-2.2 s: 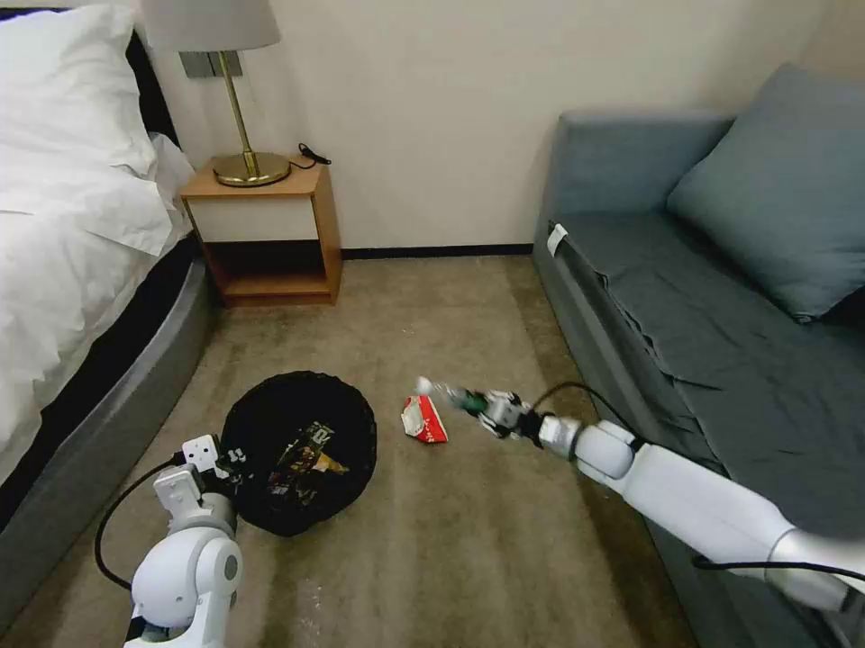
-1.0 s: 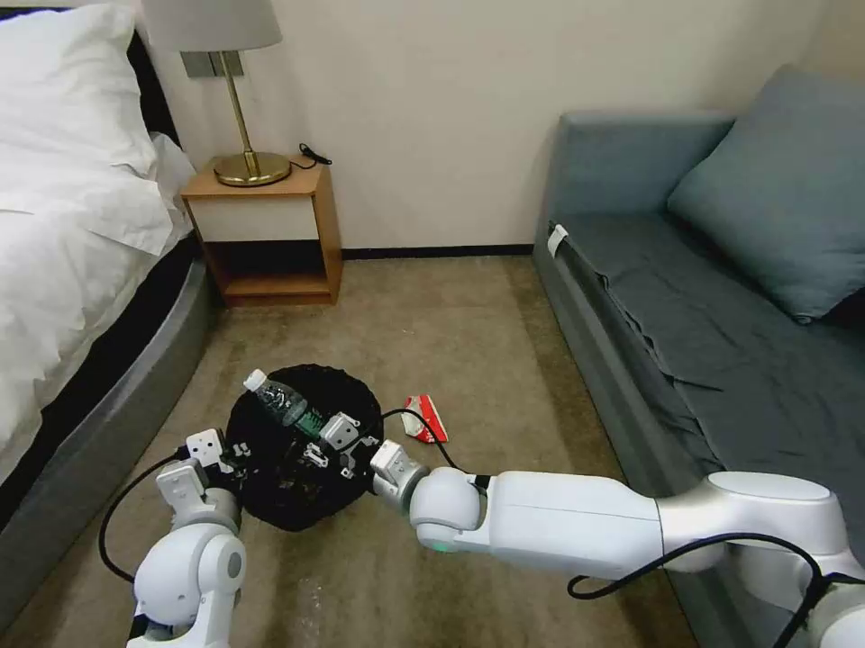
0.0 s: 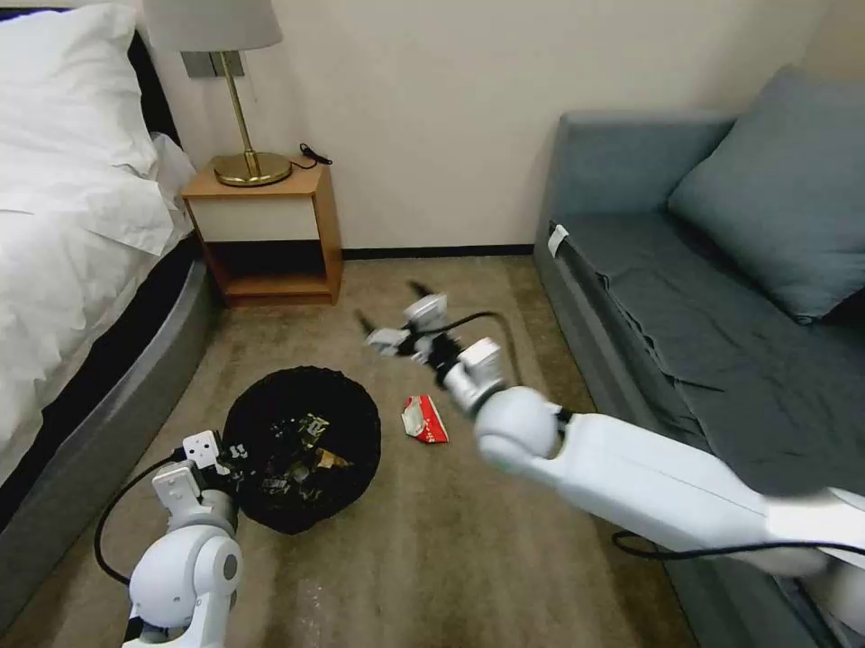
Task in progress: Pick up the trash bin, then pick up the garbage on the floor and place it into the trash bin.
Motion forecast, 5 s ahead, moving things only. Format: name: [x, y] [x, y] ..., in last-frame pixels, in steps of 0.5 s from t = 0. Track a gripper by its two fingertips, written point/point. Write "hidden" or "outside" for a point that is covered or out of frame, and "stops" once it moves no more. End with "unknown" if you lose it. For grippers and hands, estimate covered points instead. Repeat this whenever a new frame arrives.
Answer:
trash bin with black liner: [301, 450] [289, 453] [287, 450] [283, 447] [276, 447] [272, 447] stops
plastic bottle with green label: [286, 475] [278, 477] [277, 474] [273, 472] [268, 472] stops
crumpled red and white carton: [424, 420] [424, 420] [424, 420] [425, 433] [426, 464] [426, 480] [426, 496] [426, 506] stops
robot's left gripper: [234, 440]/[236, 440] [217, 446]/[219, 446] [219, 444]/[221, 443] [211, 443]/[213, 442] [207, 444]/[209, 443] [203, 444]/[205, 443] [195, 441]/[197, 440] [194, 445]/[196, 444] stops
robot's right gripper: [413, 283]/[360, 314] [601, 287]/[531, 292] [608, 389]/[537, 386] [583, 397]/[513, 395] [573, 394]/[504, 396] [552, 394]/[487, 399] [502, 399]/[448, 409] [440, 482]/[390, 499] [438, 509]/[393, 530] [431, 503]/[389, 526] [446, 488]/[407, 512]

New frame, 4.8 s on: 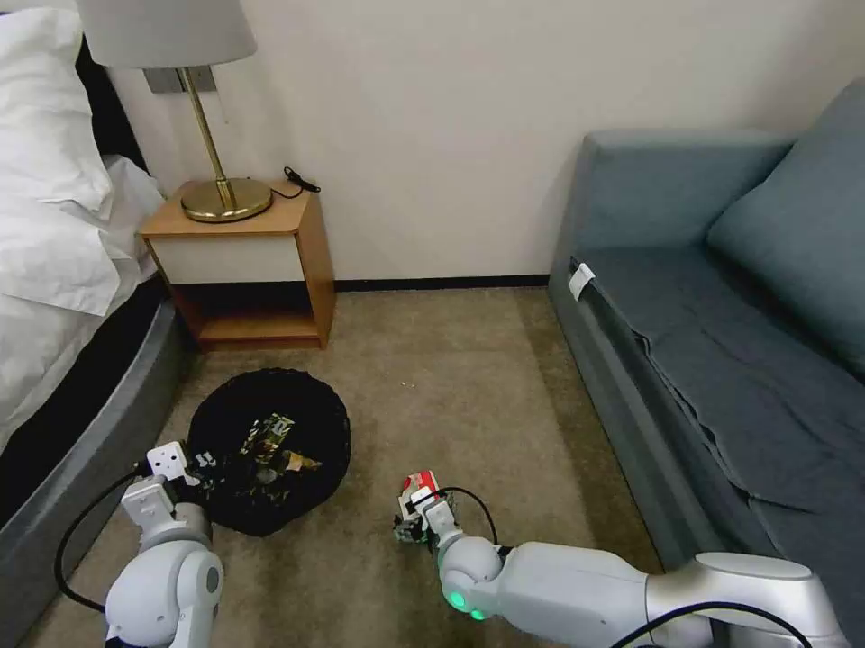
trash bin with black liner: [269, 451] [269, 451] [269, 451] [269, 451] [269, 451] [278, 452] [289, 450] [298, 448] [299, 454] [300, 477] [297, 479]
crumpled red and white carton: [426, 506] [426, 506] [427, 504] [429, 502] [448, 466] [406, 358] [340, 382] [289, 439] [303, 479] [303, 502] [299, 504]
robot's left gripper: [198, 447]/[200, 446] [199, 447]/[201, 446] [199, 448]/[201, 447] [199, 448]/[201, 447] [199, 448]/[201, 447] [208, 446]/[210, 445] [222, 445]/[224, 444] [230, 442]/[232, 441] [230, 443]/[232, 443] [238, 472]/[240, 471] [239, 489]/[240, 488]
robot's right gripper: [437, 495]/[397, 519] [452, 487]/[414, 510] [451, 490]/[419, 511] [439, 494]/[428, 501] [445, 481]/[445, 481] [422, 344]/[422, 344] [280, 415]/[279, 416] [308, 429]/[293, 437] [325, 415]/[278, 440] [340, 367]/[281, 391] [354, 365]/[296, 387]

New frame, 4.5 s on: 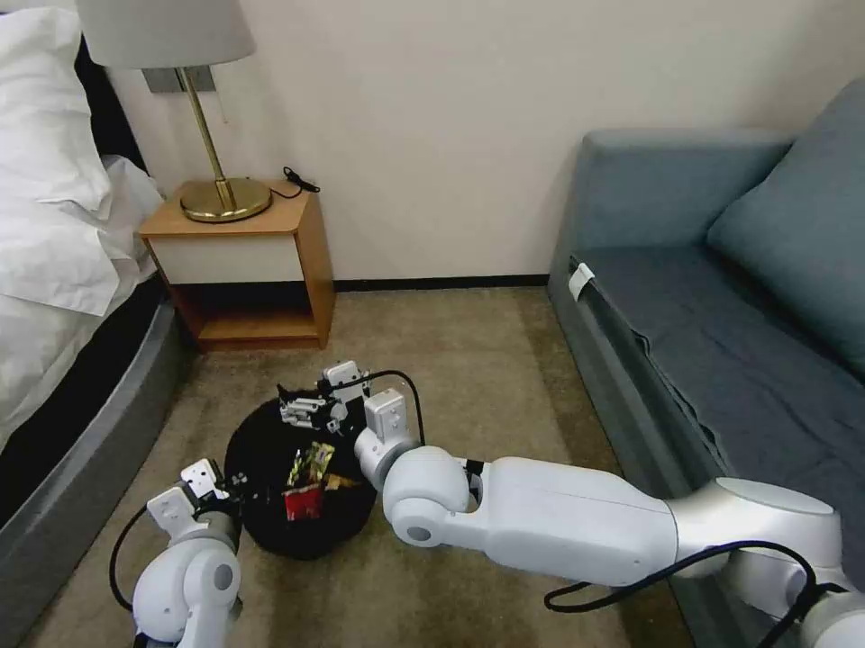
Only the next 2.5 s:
robot's left gripper: [238, 472]/[240, 471] [239, 489]/[240, 488] [200, 470]/[231, 455] [201, 411]/[263, 401] [231, 406]/[292, 403] [246, 406]/[306, 407]
robot's right gripper: [340, 367]/[281, 391] [354, 365]/[296, 387] [364, 362]/[307, 382] [459, 317]/[401, 327] [640, 324]/[564, 321] [645, 382]/[567, 366]

